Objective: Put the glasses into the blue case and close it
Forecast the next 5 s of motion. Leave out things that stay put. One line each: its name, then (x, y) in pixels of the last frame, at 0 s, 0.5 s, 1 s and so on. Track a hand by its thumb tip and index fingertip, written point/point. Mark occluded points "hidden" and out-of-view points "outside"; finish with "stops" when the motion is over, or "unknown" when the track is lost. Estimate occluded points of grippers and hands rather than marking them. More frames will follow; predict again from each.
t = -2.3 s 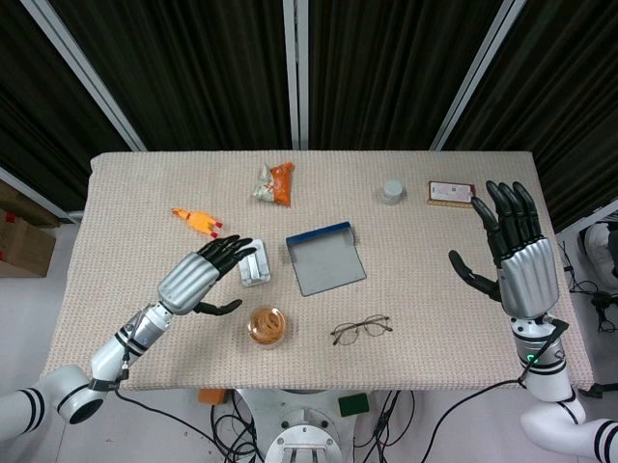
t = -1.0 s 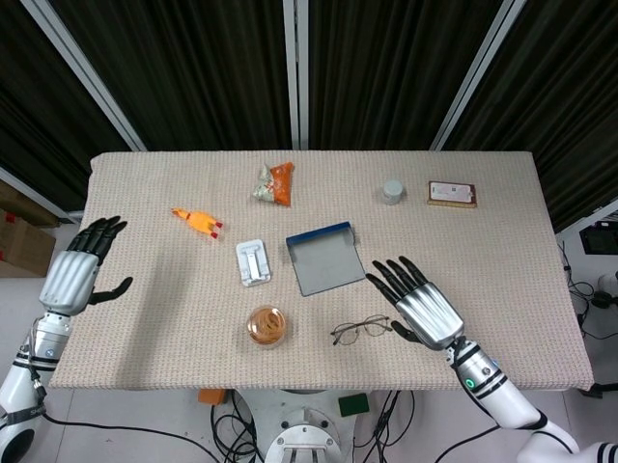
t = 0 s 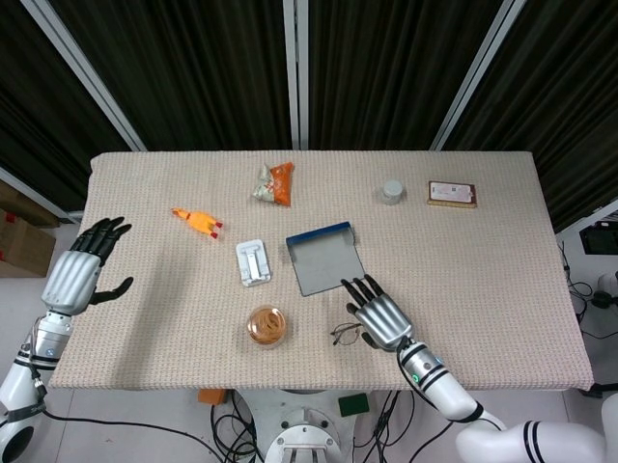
wire-rimmed glasses: (361, 330) (361, 330) (361, 329) (358, 316) (341, 279) (328, 260) (321, 254) stops
left robot hand: (132, 279)/(131, 226) (134, 281)/(135, 229) (136, 284)/(137, 231) (136, 284)/(137, 231) (129, 282)/(129, 230) (125, 280)/(125, 227) (122, 279)/(121, 227) (121, 280)/(120, 227) (123, 281)/(122, 228) (122, 280)/(121, 228) (119, 279)/(118, 227)
right robot hand: (363, 335)/(349, 307) (360, 331)/(350, 308) (358, 327)/(351, 309) (355, 314)/(351, 302) (338, 277)/(332, 263) (327, 260)/(321, 246) (317, 253)/(310, 237) (320, 254)/(306, 230) (328, 266)/(312, 239) (328, 269)/(316, 248) (324, 264)/(316, 247)

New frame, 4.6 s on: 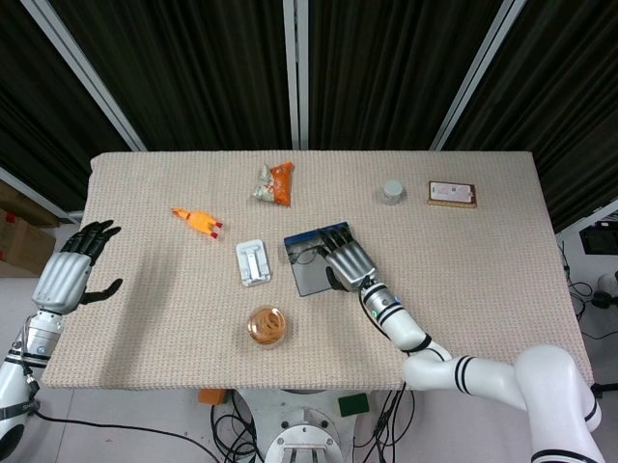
wire-rimmed glasses: (318, 253) (318, 253) (316, 248) (315, 245) (315, 245) (315, 245) (315, 245) (313, 241) (313, 243) (317, 255) (344, 271)
blue folding glasses case: (323, 258) (323, 258) (323, 258) (323, 258) (323, 258) (323, 258) (323, 258) (318, 249) (317, 249) (320, 256) (343, 269)
right robot hand: (327, 268)/(317, 249) (323, 263)/(316, 247) (325, 264)/(315, 243) (334, 277)/(321, 247) (343, 294)/(327, 256) (337, 287)/(322, 257) (335, 287)/(321, 260) (326, 275)/(316, 259) (323, 272)/(314, 257) (323, 272)/(315, 255) (355, 278)/(350, 263)

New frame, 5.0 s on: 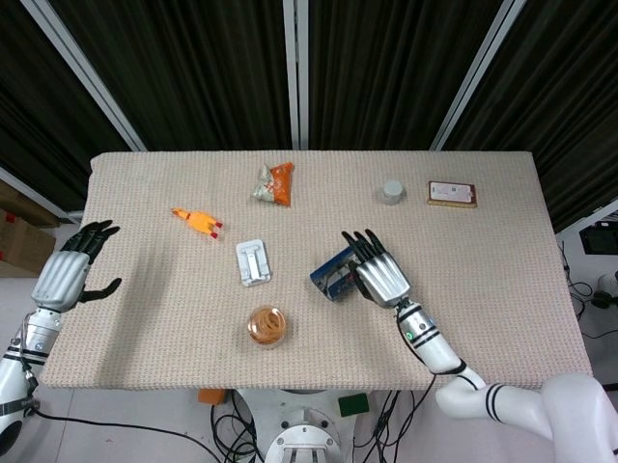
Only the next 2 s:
wire-rimmed glasses: (344, 271) (358, 276) hidden hidden hidden
blue folding glasses case: (343, 269) (358, 276) (348, 268) stops
right robot hand: (355, 278)/(350, 263) (363, 278)/(357, 264) (351, 275)/(342, 256) (348, 268)/(329, 231) (366, 250)/(352, 207)

